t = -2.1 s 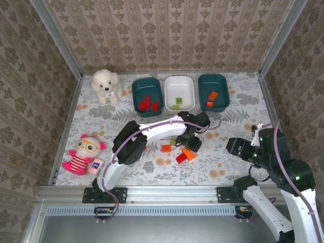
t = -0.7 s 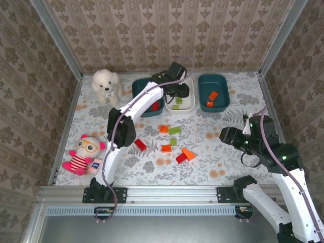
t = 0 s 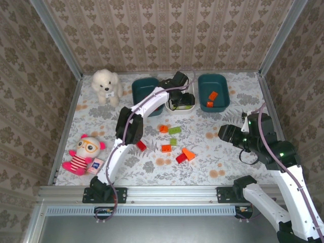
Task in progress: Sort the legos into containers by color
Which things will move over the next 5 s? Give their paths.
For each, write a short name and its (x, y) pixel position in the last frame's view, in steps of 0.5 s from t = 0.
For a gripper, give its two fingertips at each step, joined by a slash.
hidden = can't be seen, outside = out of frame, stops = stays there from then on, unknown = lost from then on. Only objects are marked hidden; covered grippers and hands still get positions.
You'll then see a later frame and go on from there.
small orange lego: (164, 129) (164, 129) (164, 129) (164, 129) (164, 129) (164, 129) (164, 129) (162, 131) (161, 132) (163, 121) (207, 91)
robot's left gripper: (183, 105)/(192, 104) (167, 88)/(178, 85) (128, 123)/(139, 118) (114, 145)/(124, 139) (111, 149)/(122, 142) (111, 150)/(122, 143) (112, 149)/(122, 142) (113, 147)/(123, 141) (117, 149)/(128, 143) (128, 148)/(139, 144) (145, 134)/(156, 132)
robot's right gripper: (220, 131)/(232, 136) (210, 129)/(223, 131) (180, 131)/(193, 128) (159, 135)/(171, 131) (157, 128)/(169, 124) (157, 127)/(169, 124) (158, 131)/(168, 129) (159, 132)/(167, 130) (158, 131)/(164, 130) (162, 119)/(167, 118) (206, 88)/(211, 89)

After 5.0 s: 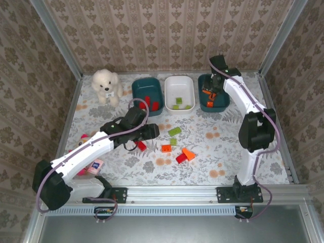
long lime green lego: (175, 132) (175, 132) (175, 132) (175, 132) (175, 132) (175, 132) (175, 132) (176, 128) (177, 96) (176, 91) (175, 94)
robot's left gripper: (145, 134)/(156, 132) (148, 129)/(160, 127) (149, 128)/(161, 126) (163, 125)/(176, 126) (169, 127)/(178, 135) (170, 128)/(179, 137) (173, 131)/(177, 135) (174, 130)/(177, 132) (177, 88)/(181, 89) (174, 92)/(178, 92) (172, 93)/(176, 92)
robot's right gripper: (206, 88)/(211, 90) (206, 89)/(211, 91) (203, 87)/(212, 91) (194, 94)/(204, 96) (211, 136)/(221, 137) (212, 141)/(222, 144) (210, 141)/(221, 144) (208, 139)/(218, 142) (204, 133)/(215, 136) (204, 129)/(215, 132) (205, 129)/(216, 132)

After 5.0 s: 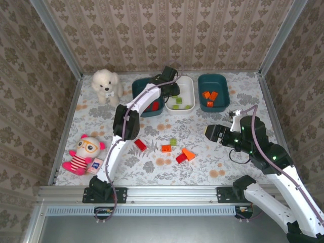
orange sloped lego: (188, 154) (188, 154) (188, 154) (188, 154) (188, 154) (189, 154) (195, 143) (209, 116) (220, 94) (220, 100) (220, 101)
robot's left gripper: (172, 93)/(176, 92) (171, 92)/(175, 91) (170, 92)/(179, 88) (150, 91)/(161, 86) (129, 140)/(139, 134) (128, 143)/(138, 137) (131, 144)/(141, 139) (153, 139)/(164, 136) (160, 132)/(171, 131) (153, 127)/(164, 125) (155, 134)/(166, 134)
robot's right gripper: (205, 129)/(216, 132) (206, 129)/(217, 133) (206, 128)/(217, 131) (193, 142)/(205, 140) (181, 151)/(190, 147) (182, 152)/(187, 149) (185, 148)/(188, 146) (206, 111)/(209, 110) (218, 88)/(221, 88) (221, 95)/(224, 96) (214, 89)/(223, 91)

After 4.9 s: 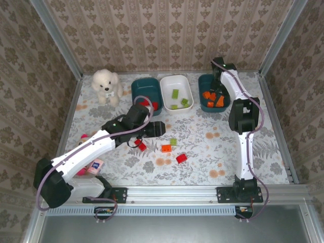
short red lego: (181, 158) (181, 158) hidden hidden hidden hidden (152, 95) stops
robot's left gripper: (152, 130)/(163, 129) (173, 146)/(182, 155) (179, 155)/(186, 166) (178, 153)/(184, 164) (181, 158)/(183, 161) (166, 116)/(170, 117) (152, 92)/(156, 92) (152, 96)/(156, 95) (148, 94)/(157, 91) (131, 105)/(141, 100) (121, 134)/(131, 129)
robot's right gripper: (216, 92)/(225, 95) (207, 92)/(217, 96) (217, 125)/(227, 131) (216, 128)/(226, 134) (215, 129)/(225, 136) (213, 129)/(222, 135) (192, 132)/(203, 134) (190, 128)/(201, 130) (177, 129)/(190, 128) (168, 140)/(181, 140) (169, 142)/(179, 142)

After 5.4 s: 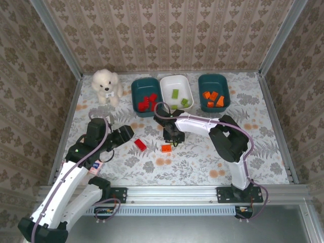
square lime green lego: (173, 142) hidden hidden hidden (184, 96) hidden (184, 96) stops
long red lego: (140, 145) (140, 145) (140, 145) (140, 145) (140, 145) (140, 145) (142, 145) (145, 137) (148, 128) hidden hidden
robot's left gripper: (122, 137)/(132, 131) (124, 137)/(134, 131) (124, 138)/(135, 132) (123, 138)/(133, 132) (121, 142)/(133, 135) (127, 149)/(139, 140) (137, 146)/(146, 140) (140, 147)/(146, 143) (145, 115)/(149, 114) (139, 87)/(143, 86) (141, 90)/(144, 89)
robot's right gripper: (171, 141)/(176, 141) (174, 103)/(179, 104) (180, 92)/(184, 93) (180, 91)/(186, 92) (178, 91)/(187, 93) (163, 107)/(173, 105) (174, 138)/(183, 135) (175, 140)/(185, 137) (175, 137)/(186, 134) (173, 131)/(184, 129) (176, 131)/(187, 130)

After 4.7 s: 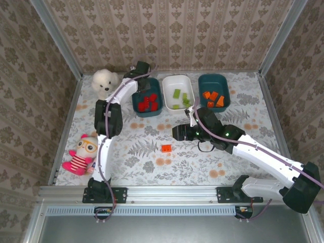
orange rectangular lego: (166, 148) (166, 148) (166, 148) (166, 148) hidden hidden hidden (210, 86) stops
robot's left gripper: (139, 88)/(143, 87) (141, 93)/(147, 92) (138, 87)/(149, 83) (121, 117)/(133, 110) (120, 146)/(130, 140) (133, 143)/(142, 137) (141, 124)/(151, 118) (139, 122)/(150, 115) (140, 121)/(151, 114) (128, 128)/(143, 119) (101, 126)/(120, 124)
robot's right gripper: (173, 131)/(184, 130) (176, 134)/(188, 132) (165, 146)/(182, 142) (158, 148)/(174, 146) (161, 149)/(171, 149) (171, 125)/(179, 125) (200, 84)/(207, 87) (206, 85)/(212, 89) (204, 84)/(213, 89) (195, 85)/(212, 90) (223, 121)/(242, 124)

